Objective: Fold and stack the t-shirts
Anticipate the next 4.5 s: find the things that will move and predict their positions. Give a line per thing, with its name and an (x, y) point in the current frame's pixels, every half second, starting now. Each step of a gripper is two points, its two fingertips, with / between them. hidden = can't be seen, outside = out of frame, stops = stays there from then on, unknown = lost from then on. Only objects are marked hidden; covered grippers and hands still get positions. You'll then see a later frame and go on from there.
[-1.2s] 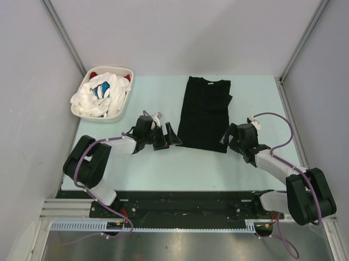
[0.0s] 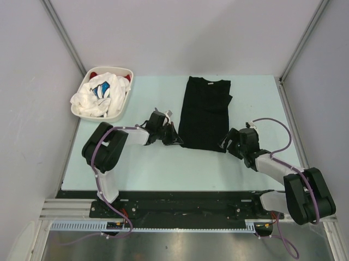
black t-shirt: (205, 115) (201, 122) (197, 129) (195, 127) (193, 125) (193, 122) (193, 119) stops
robot's left gripper: (183, 143)/(183, 143) (182, 144)/(182, 144) (182, 163)/(182, 163) (176, 170)/(176, 170) (181, 148)/(181, 148) (177, 122)/(177, 122) (178, 106)/(178, 106) (167, 100)/(177, 93) (163, 108)/(176, 102) (166, 153)/(180, 152)
robot's right gripper: (219, 142)/(230, 150) (221, 148)/(221, 148) (217, 156)/(217, 156) (216, 168)/(216, 168) (219, 136)/(219, 136) (212, 114)/(212, 114) (210, 103)/(210, 103) (203, 91)/(211, 98) (205, 86)/(221, 92) (197, 126)/(217, 126)

